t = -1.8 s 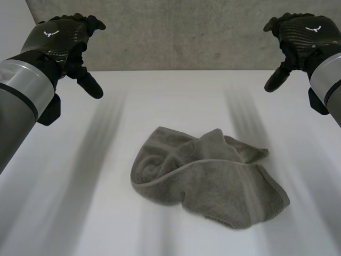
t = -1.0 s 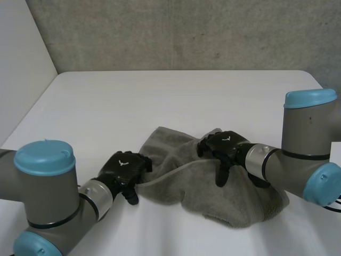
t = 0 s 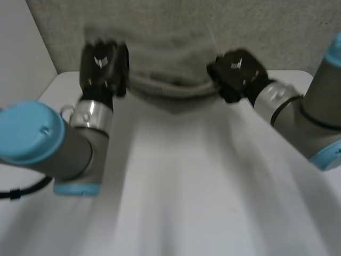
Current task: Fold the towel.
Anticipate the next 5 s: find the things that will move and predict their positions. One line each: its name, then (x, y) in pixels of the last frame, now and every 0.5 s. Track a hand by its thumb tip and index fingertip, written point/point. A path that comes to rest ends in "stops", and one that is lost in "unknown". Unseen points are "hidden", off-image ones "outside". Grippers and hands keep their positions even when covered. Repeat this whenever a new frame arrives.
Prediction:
grey towel: (163, 68) (182, 144) (184, 144) (184, 114) (181, 128) (175, 72) (174, 77) (177, 135) (182, 138) (184, 140) (185, 141)
left robot hand: (122, 92)/(127, 77) (129, 161)/(136, 145) (130, 164)/(137, 147) (119, 128)/(128, 108) (117, 112)/(126, 96) (100, 58)/(105, 44) (110, 98)/(118, 81) (126, 174)/(140, 150) (107, 170)/(126, 138) (96, 169)/(116, 137) (99, 166)/(118, 137)
right robot hand: (225, 98)/(216, 83) (236, 155)/(225, 139) (251, 156)/(239, 140) (269, 101)/(259, 86) (264, 94)/(252, 79) (268, 53)/(258, 39) (271, 83)/(263, 68) (271, 149)/(263, 134) (287, 150)/(280, 135) (292, 151)/(285, 136) (291, 153)/(284, 138)

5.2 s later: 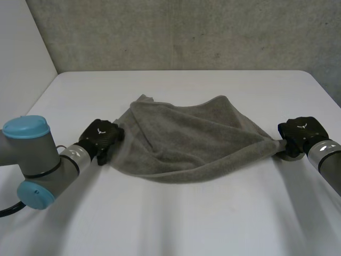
grey towel: (186, 141) (189, 142) (189, 142) (189, 142) (189, 142) (188, 142) (188, 142) (188, 142) (188, 142) (188, 141) (195, 131)
left robot hand: (102, 163)/(122, 137) (109, 159)/(124, 134) (112, 155)/(125, 128) (114, 151)/(126, 122) (113, 152)/(124, 129) (111, 156)/(123, 133) (110, 160)/(125, 134) (109, 162)/(129, 127) (109, 156)/(128, 122) (108, 147)/(118, 132) (98, 130)/(105, 120)
right robot hand: (290, 154)/(283, 139) (290, 156)/(283, 141) (290, 157)/(282, 142) (289, 158)/(282, 142) (289, 159)/(281, 143) (289, 160)/(281, 144) (289, 161)/(281, 144) (288, 161)/(280, 145) (288, 162)/(279, 145) (287, 162)/(279, 146) (299, 137)/(290, 120)

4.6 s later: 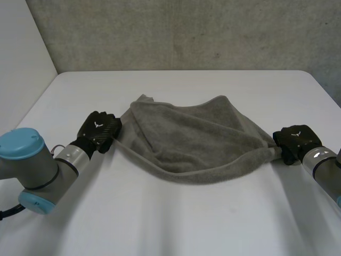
grey towel: (188, 141) (196, 129) (205, 117) (196, 86) (177, 42) (182, 114) (186, 137) (190, 139) (186, 135) (181, 138) (181, 148)
left robot hand: (108, 145)/(116, 135) (95, 126)/(102, 116) (82, 108)/(89, 98) (65, 68)/(72, 60) (47, 13)/(53, 10) (76, 118)/(81, 110) (72, 143)/(78, 133) (70, 145)/(76, 134) (66, 145)/(72, 135) (58, 154)/(65, 142) (58, 166)/(65, 154)
right robot hand: (287, 162)/(279, 146) (301, 130)/(293, 113) (316, 98)/(307, 81) (312, 64)/(304, 47) (295, 28)/(290, 11) (267, 128)/(253, 109) (271, 173)/(253, 148) (281, 185)/(259, 149) (288, 171)/(273, 152) (310, 153)/(297, 140) (322, 151)/(309, 142)

